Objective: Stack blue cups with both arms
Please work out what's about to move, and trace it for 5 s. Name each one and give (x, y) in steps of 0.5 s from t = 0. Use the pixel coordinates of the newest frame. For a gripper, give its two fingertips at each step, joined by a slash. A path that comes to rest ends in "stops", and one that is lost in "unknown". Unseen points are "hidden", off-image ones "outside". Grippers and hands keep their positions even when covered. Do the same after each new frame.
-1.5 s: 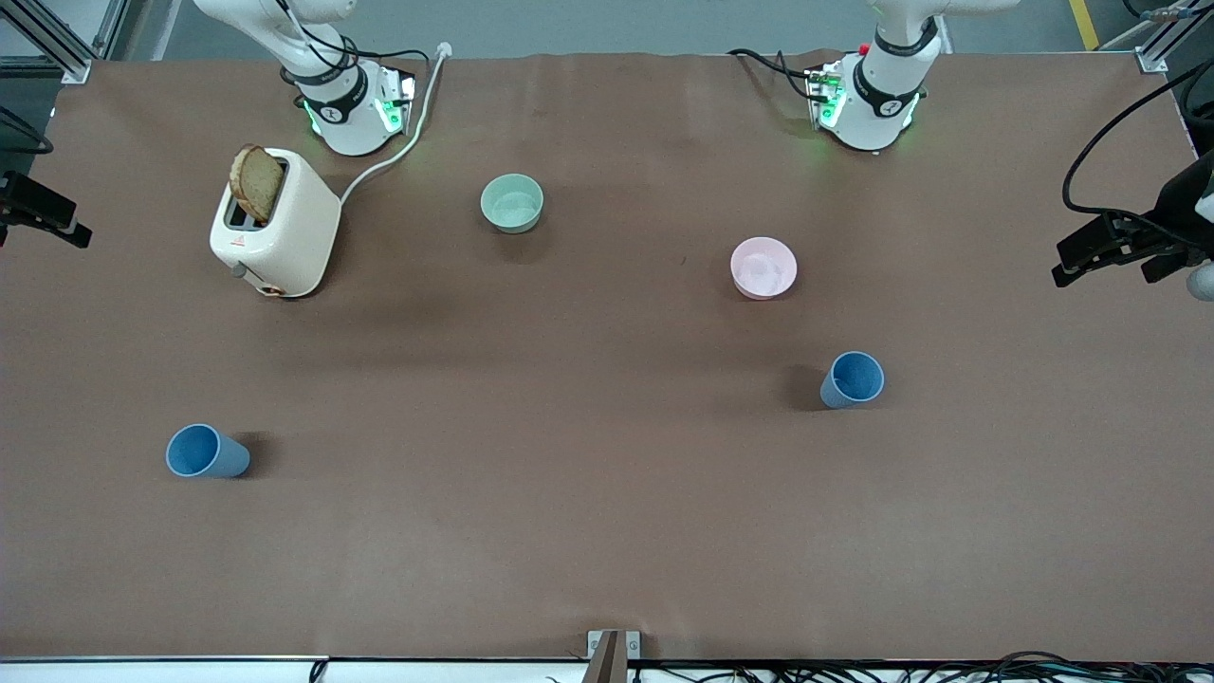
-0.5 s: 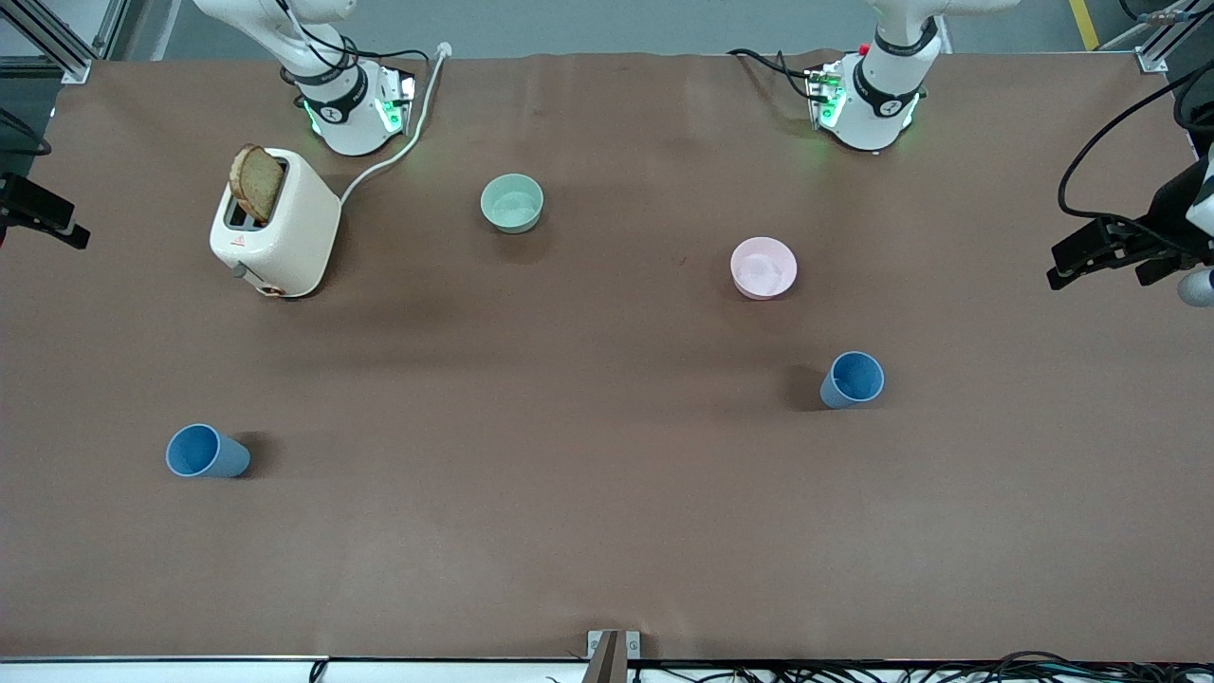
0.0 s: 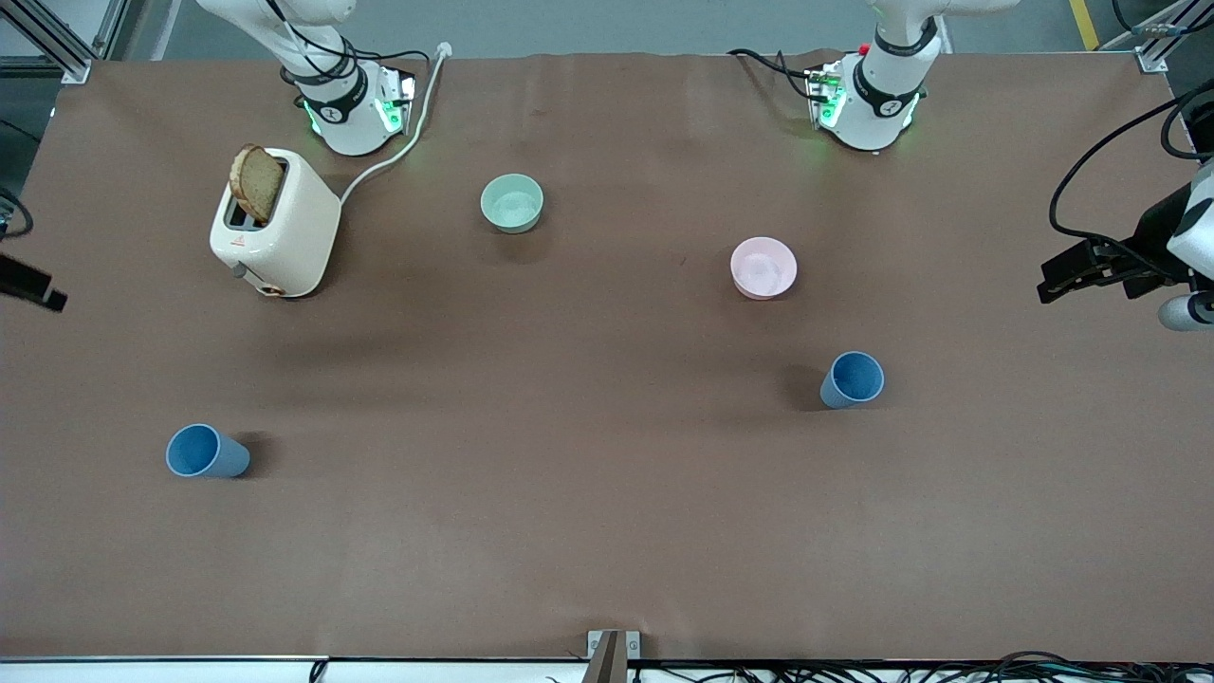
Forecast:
blue cup: (207, 452) (207, 452) (207, 452) (207, 452) (205, 450) (172, 431) (119, 318) (119, 298) (118, 278) (120, 262) (137, 263)
robot's left gripper: (1045, 296)/(1124, 291) (980, 331)/(1049, 329) (906, 374)/(966, 376) (862, 392)/(916, 394) (858, 390)/(907, 392) (874, 389)/(885, 390) (864, 395)/(868, 396) (760, 400)/(764, 401) (639, 357)/(641, 358) (610, 340)/(613, 342) (597, 332)/(621, 354)
robot's right gripper: outside/(61, 301) (49, 404)/(105, 408) (115, 445)/(165, 448) (154, 443)/(190, 447) (175, 450)/(181, 451) (139, 431)/(141, 431) (83, 313)/(86, 314) (106, 239)/(109, 239) (91, 245)/(94, 246) stops

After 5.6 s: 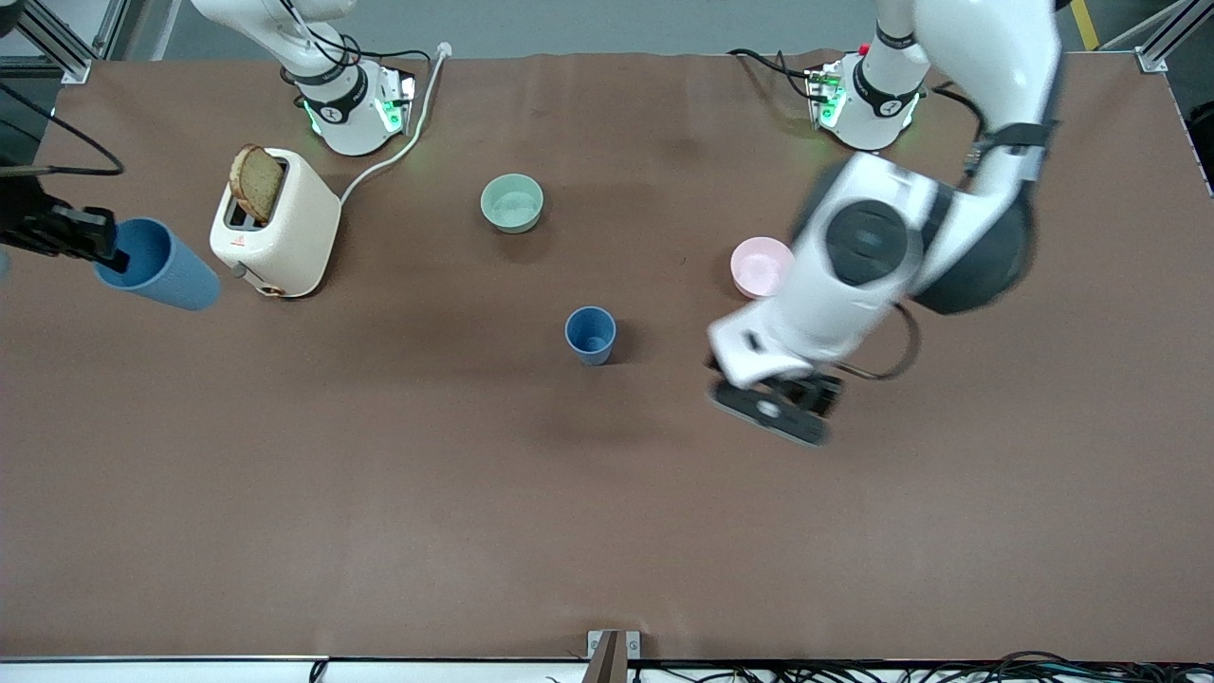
blue cup: (157, 264) (387, 304) (536, 309) (588, 313) (591, 324) stops
robot's left gripper: (738, 387)/(802, 413) (919, 438)/(992, 447) (1015, 398)/(1092, 397) (1097, 343)/(1177, 336) (1079, 319)/(1157, 312) (1060, 318)/(1139, 313) (1057, 317)/(1136, 312) (1056, 317)/(1134, 312) (1050, 317)/(1128, 312) stops
robot's right gripper: (125, 266)/(128, 266) (351, 307)/(353, 308) (515, 304)/(517, 304) (557, 308)/(559, 308) (564, 317)/(567, 317) (540, 320)/(575, 322) (318, 325)/(382, 340) (124, 293)/(195, 308) outside/(54, 236) outside/(57, 204) outside/(63, 209)

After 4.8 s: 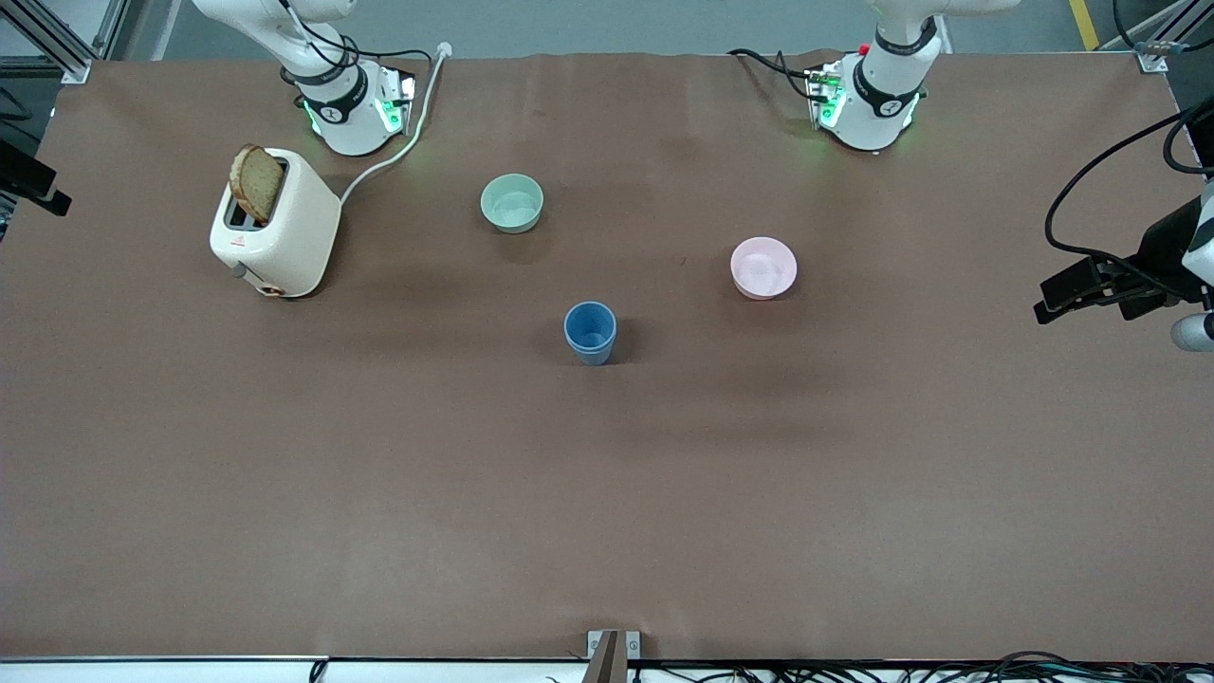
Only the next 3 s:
robot's left gripper: (1042, 316)/(1120, 312) (1046, 317)/(1126, 312) (1047, 318)/(1127, 313) (1082, 299)/(1165, 293) (1059, 290)/(1139, 287) stops

